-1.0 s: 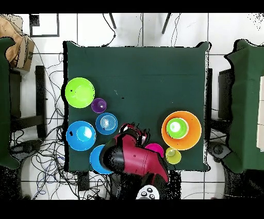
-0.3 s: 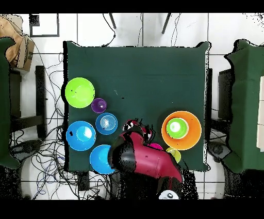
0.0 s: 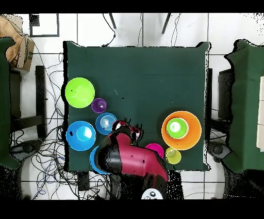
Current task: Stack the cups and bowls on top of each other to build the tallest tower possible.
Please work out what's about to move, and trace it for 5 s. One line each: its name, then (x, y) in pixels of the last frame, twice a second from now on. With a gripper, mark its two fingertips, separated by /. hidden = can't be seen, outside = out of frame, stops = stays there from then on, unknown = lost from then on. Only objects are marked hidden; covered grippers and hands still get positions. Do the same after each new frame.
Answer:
gripper: (128, 119)/(136, 123) (118, 119)/(126, 123) (114, 116)/(122, 120) (109, 118)/(117, 122) (107, 122)/(115, 125) (107, 123)/(114, 127) (104, 125)/(112, 129) (101, 129)/(108, 132) (99, 129)/(107, 132) (95, 121)/(103, 125) (87, 120)/(95, 123)

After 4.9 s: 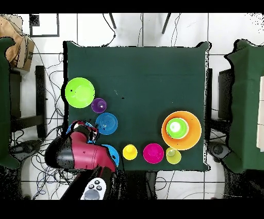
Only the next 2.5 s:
gripper: (91, 119)/(99, 123) (84, 121)/(92, 124) (81, 125)/(89, 128) (87, 124)/(95, 127) (99, 126)/(107, 130) (105, 131)/(112, 134)

